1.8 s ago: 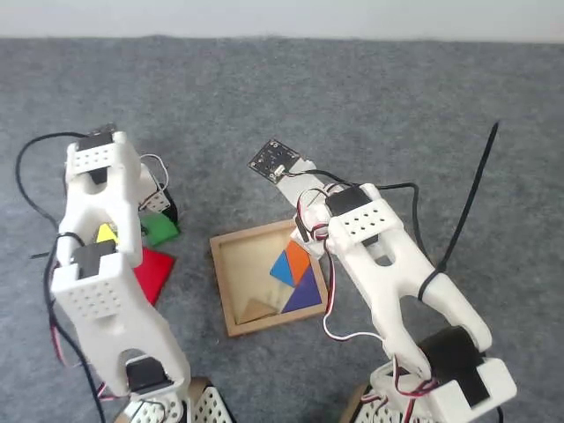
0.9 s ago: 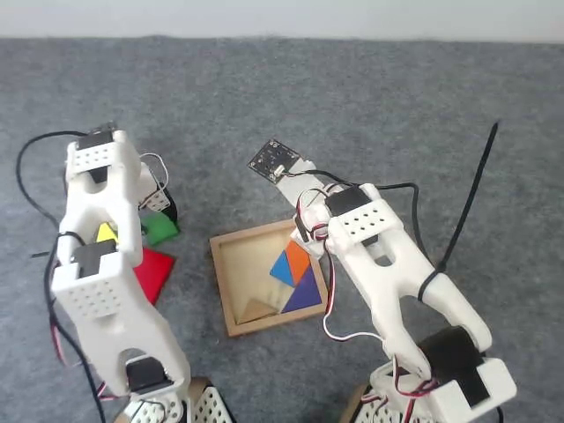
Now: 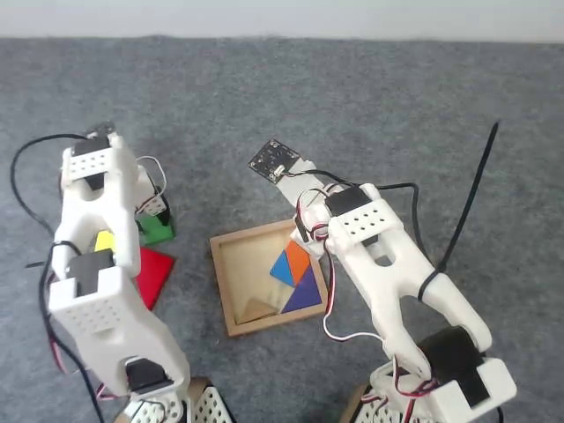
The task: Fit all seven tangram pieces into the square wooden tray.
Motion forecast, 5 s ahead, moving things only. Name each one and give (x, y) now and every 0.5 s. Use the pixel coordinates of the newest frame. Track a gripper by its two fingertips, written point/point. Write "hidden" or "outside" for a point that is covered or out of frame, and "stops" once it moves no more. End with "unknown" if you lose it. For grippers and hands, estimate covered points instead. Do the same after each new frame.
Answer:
green square piece: (156, 227) (154, 229) (158, 229) (160, 228) (164, 229) (171, 230) (204, 220) (226, 220) (226, 220) (229, 219) (232, 219)
left gripper: (138, 233)/(167, 225) (135, 236)/(173, 224) (140, 236)/(176, 225) (143, 235)/(178, 226) (147, 231)/(178, 225) (152, 228)/(177, 224) (187, 213)/(211, 209) (214, 212)/(234, 211) (202, 220)/(239, 213) (208, 220)/(246, 213) (213, 220)/(250, 215)
right gripper: (316, 249)/(328, 238) (316, 249)/(328, 238) (316, 249)/(328, 238) (316, 249)/(328, 238) (316, 249)/(328, 238) (316, 249)/(328, 238) (316, 249)/(328, 238) (316, 249)/(329, 238) (324, 243)/(338, 234) stops

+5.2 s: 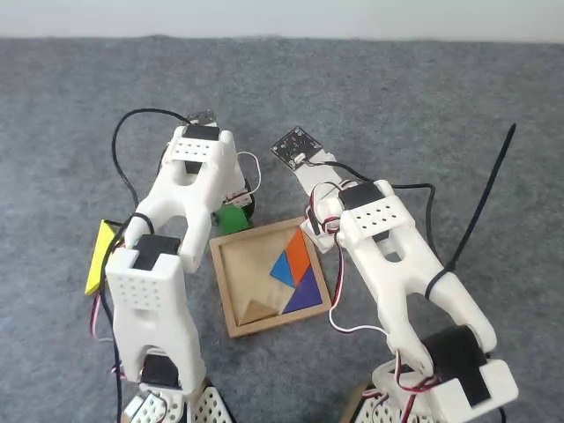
green square piece: (233, 220) (226, 223) (219, 226) (267, 264) (273, 280) (263, 279) (259, 280) (265, 286) (273, 294) (279, 300) (279, 300)
small tan triangle: (256, 312) (258, 314) (259, 316) (259, 316) (259, 316) (259, 316) (259, 316) (262, 319) (265, 321) stops
left gripper: (214, 221)/(250, 216) (207, 223)/(243, 216) (199, 226)/(235, 217) (250, 256)/(282, 264) (257, 271)/(289, 282) (247, 272)/(280, 283) (244, 273)/(276, 283) (250, 279)/(282, 290) (258, 285)/(289, 297) (263, 286)/(297, 298) (213, 251)/(248, 249)
right gripper: (326, 241)/(339, 233) (329, 240)/(342, 231) (331, 239)/(345, 230) (370, 217)/(384, 213) (386, 210)/(401, 209) stops

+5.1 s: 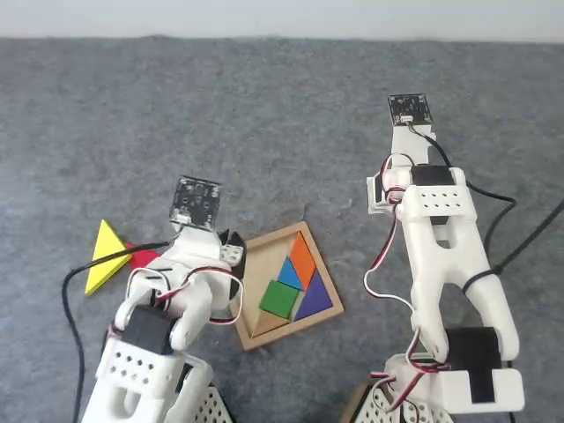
green square piece: (279, 300) (279, 300) (281, 301) (283, 302) (283, 301) (283, 300) (262, 309) (252, 295) (253, 264) (253, 246) (253, 246)
square wooden tray: (276, 284) (276, 284) (276, 284) (276, 284) (276, 284) (276, 284) (263, 293) (257, 282) (258, 252) (257, 234) (257, 234)
small blue triangle: (289, 275) (289, 275) (289, 275) (289, 275) (289, 275) (289, 275) (275, 286) (267, 272) (267, 241) (265, 224) (265, 224)
orange parallelogram: (302, 261) (302, 261) (302, 261) (302, 261) (302, 261) (302, 261) (291, 280) (285, 275) (285, 244) (284, 226) (284, 226)
purple triangle: (315, 299) (315, 299) (315, 299) (315, 299) (315, 299) (315, 299) (294, 317) (284, 310) (287, 277) (287, 256) (287, 256)
small tan triangle: (267, 323) (267, 323) (267, 323) (267, 323) (267, 323) (267, 323) (243, 328) (231, 312) (235, 282) (236, 264) (236, 264)
left gripper: (201, 243)/(235, 238) (214, 274)/(244, 279) (231, 282)/(257, 289) (247, 290)/(269, 298) (238, 287)/(258, 295) (219, 278)/(239, 281) (214, 262)/(230, 261) (215, 237)/(228, 233) (216, 210)/(232, 204) (177, 201)/(196, 195) (117, 231)/(136, 223)
right gripper: (388, 208)/(403, 207) (379, 212)/(394, 211) (371, 219)/(386, 216) (364, 225)/(379, 222) (360, 229)/(375, 226) (360, 229)/(375, 226) (360, 229)/(375, 226) (360, 229)/(375, 226) (360, 229)/(375, 226) (336, 233)/(350, 227) (275, 233)/(287, 223)

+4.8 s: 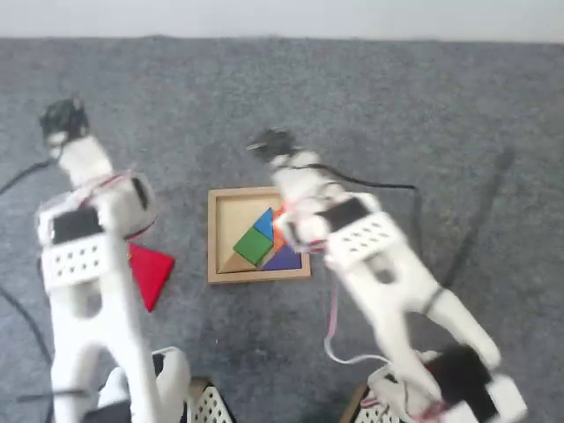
green square piece: (253, 246) (253, 246) (259, 250) (266, 254) (269, 257) (268, 259) (269, 261) (273, 264) stops
square wooden tray: (257, 234) (257, 234) (261, 237) (265, 241) (268, 244) stops
small blue triangle: (265, 224) hidden hidden hidden (281, 235) (283, 240) hidden hidden (285, 245) stops
orange parallelogram: (284, 226) (284, 226) (289, 228) (295, 231) (299, 234) stops
purple triangle: (287, 256) (287, 256) (291, 260) (295, 265) (298, 268) (298, 269) stops
small tan triangle: (236, 264) (236, 264) (241, 268) (245, 271) (248, 274) (248, 274) (249, 276) stops
left gripper: (120, 214)/(139, 206) (113, 257)/(132, 249) (116, 257)/(135, 249) (118, 257)/(138, 249) (120, 257)/(139, 249) (120, 257)/(139, 249) (119, 258)/(138, 250) (117, 259)/(136, 251) (108, 258)/(128, 250) (103, 260)/(127, 252) (100, 261)/(129, 255)
right gripper: (301, 238)/(314, 228) (235, 226)/(246, 216) (248, 226)/(259, 216) (261, 226)/(272, 217) (270, 228)/(281, 219) (263, 237)/(273, 228) (252, 246)/(262, 235) (254, 247)/(263, 237) (281, 229)/(292, 218) (294, 231)/(305, 221) (302, 240)/(313, 230)

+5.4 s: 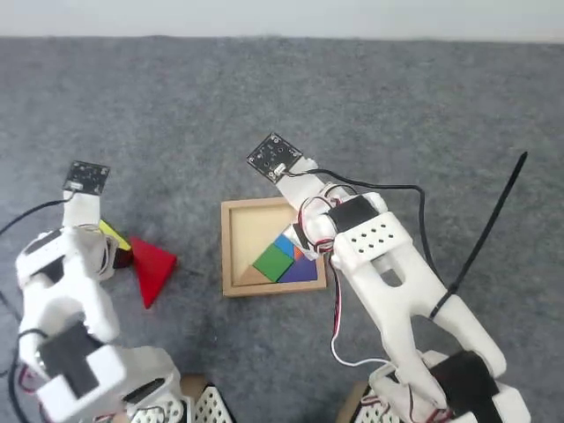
large yellow triangle: (106, 252) (109, 242) (114, 234) hidden hidden hidden hidden hidden hidden hidden hidden
left gripper: (97, 263)/(130, 257) (96, 257)/(129, 255) (98, 256)/(126, 261) (122, 257)/(157, 258) (134, 260)/(175, 255) (132, 264)/(177, 257) (130, 267)/(177, 262) (130, 271)/(180, 267) (139, 280)/(190, 278) (141, 280)/(187, 277) (143, 281)/(183, 280)
right gripper: (308, 248)/(320, 237) (313, 245)/(325, 235) (321, 241)/(333, 232) (323, 241)/(335, 231) (323, 241)/(335, 231) (320, 245)/(332, 235) (316, 253)/(328, 243) (313, 259)/(325, 249) stops

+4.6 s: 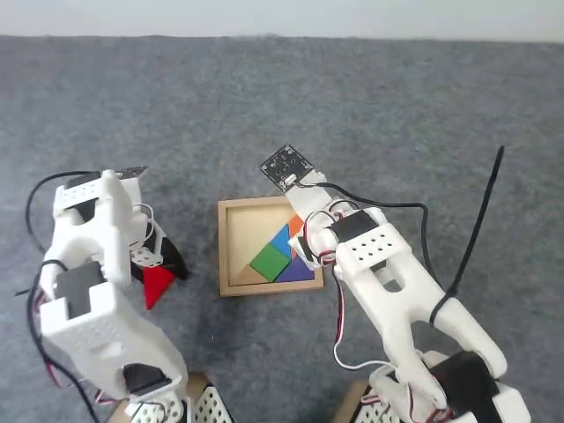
large red triangle: (158, 272) (161, 269) (161, 269) (161, 269) (161, 269) hidden hidden hidden hidden hidden (171, 244)
left gripper: (141, 280)/(186, 277) (144, 281)/(182, 280) (78, 250)/(112, 236) (34, 287)/(62, 273) (26, 298)/(55, 284) (19, 307)/(48, 293) (17, 309)/(46, 295) (17, 309)/(46, 295) (17, 309)/(46, 295) (17, 309)/(46, 295) (21, 305)/(50, 291)
right gripper: (313, 259)/(325, 249) (313, 259)/(325, 249) (279, 266)/(293, 256) (163, 271)/(183, 256) (157, 278)/(224, 224) (150, 286)/(205, 236) (155, 282)/(216, 232) (160, 277)/(202, 234) (166, 271)/(192, 235) (172, 265)/(193, 231) (177, 260)/(194, 228)

